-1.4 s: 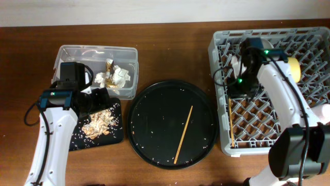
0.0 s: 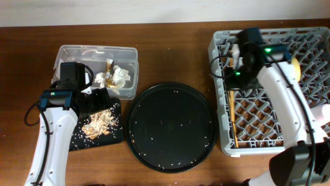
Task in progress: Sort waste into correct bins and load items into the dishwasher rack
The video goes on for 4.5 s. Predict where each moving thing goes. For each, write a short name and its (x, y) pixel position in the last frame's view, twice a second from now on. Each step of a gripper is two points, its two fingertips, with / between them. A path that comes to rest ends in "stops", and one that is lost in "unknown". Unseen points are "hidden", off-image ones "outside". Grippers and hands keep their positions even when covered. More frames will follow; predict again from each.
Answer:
wooden chopstick: (232, 92) (230, 100) (229, 106) stops
robot's left gripper: (87, 110)/(109, 102) (87, 110)/(109, 102) (87, 122)/(115, 118) (81, 132)/(110, 130) (81, 132)/(111, 130) (81, 132)/(111, 130) (81, 132)/(111, 130) (87, 123)/(115, 123) (91, 117)/(118, 118) (91, 117)/(118, 118)
robot's right gripper: (230, 87)/(230, 87) (229, 94)/(238, 94) (226, 96)/(251, 95) (237, 117)/(266, 114) (236, 117)/(266, 113) (227, 116)/(254, 112) stops

